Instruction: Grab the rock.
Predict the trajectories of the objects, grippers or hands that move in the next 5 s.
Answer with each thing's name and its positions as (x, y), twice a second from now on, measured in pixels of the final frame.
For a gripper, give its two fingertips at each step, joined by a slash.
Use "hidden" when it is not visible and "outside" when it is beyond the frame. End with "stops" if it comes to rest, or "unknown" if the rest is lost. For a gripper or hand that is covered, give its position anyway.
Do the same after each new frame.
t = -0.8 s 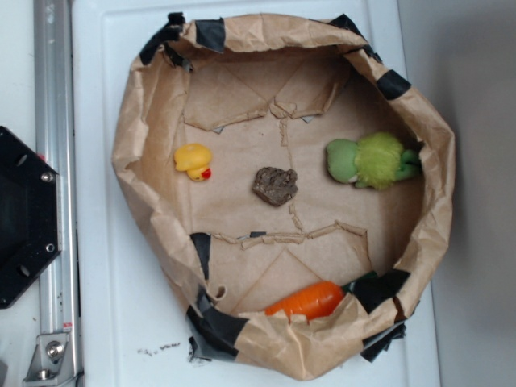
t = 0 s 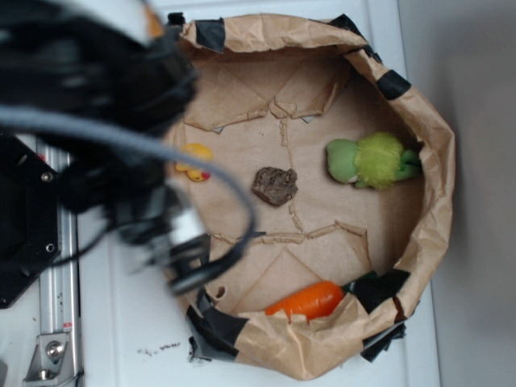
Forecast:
black robot gripper: (165, 260)/(125, 202) (277, 218)/(244, 161) (281, 220)/(257, 161) (270, 223)/(255, 166) (269, 219)/(260, 165) (277, 221)/(268, 164) (290, 217)/(282, 161) (289, 212)/(285, 160) (289, 207)/(289, 160) (295, 195)/(298, 152) (304, 187)/(306, 146)

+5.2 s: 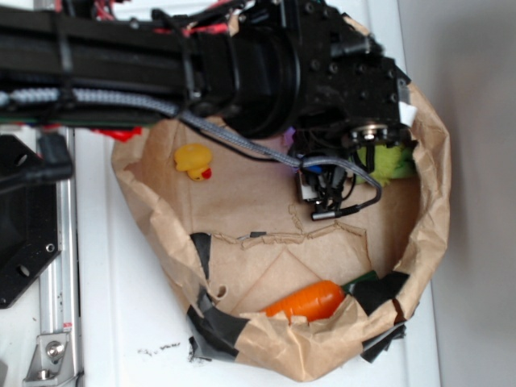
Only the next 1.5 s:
black robot gripper: (308, 188)/(309, 148) (309, 188)/(309, 148) (293, 194)/(292, 153) (250, 208)/(249, 163)

